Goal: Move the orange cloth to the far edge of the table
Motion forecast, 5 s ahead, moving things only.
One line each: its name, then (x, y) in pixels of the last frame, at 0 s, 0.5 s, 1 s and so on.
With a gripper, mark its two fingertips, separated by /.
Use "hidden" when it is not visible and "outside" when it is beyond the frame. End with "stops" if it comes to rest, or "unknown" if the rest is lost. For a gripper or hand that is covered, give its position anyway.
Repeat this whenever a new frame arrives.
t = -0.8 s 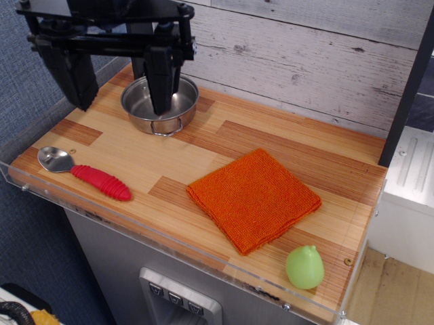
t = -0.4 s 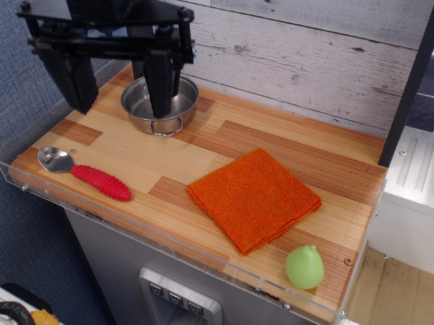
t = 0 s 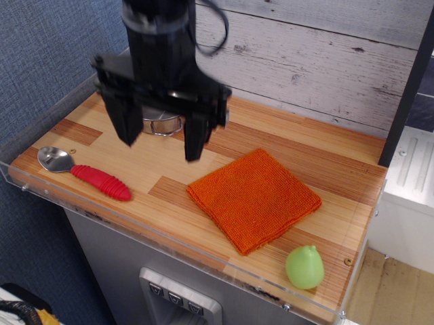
orange cloth: (254, 199) (254, 199) (254, 199) (254, 199) (254, 199) (257, 194) (265, 179) (278, 166) (286, 158) (289, 155) (289, 154)
black robot gripper: (130, 146)/(192, 161) (162, 162)/(215, 181) (195, 179)/(238, 200) (215, 185)/(255, 207) (219, 186)/(261, 206) (223, 184)/(268, 200) (231, 174)/(279, 182) (245, 167)/(292, 170) (254, 160)/(301, 162) (257, 140)/(305, 142) (257, 109)/(309, 110)

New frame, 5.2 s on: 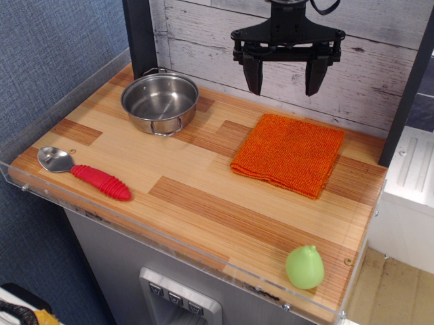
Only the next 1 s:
black robot gripper: (257, 95)/(310, 95) (224, 86)/(284, 94) (227, 104)/(299, 117)

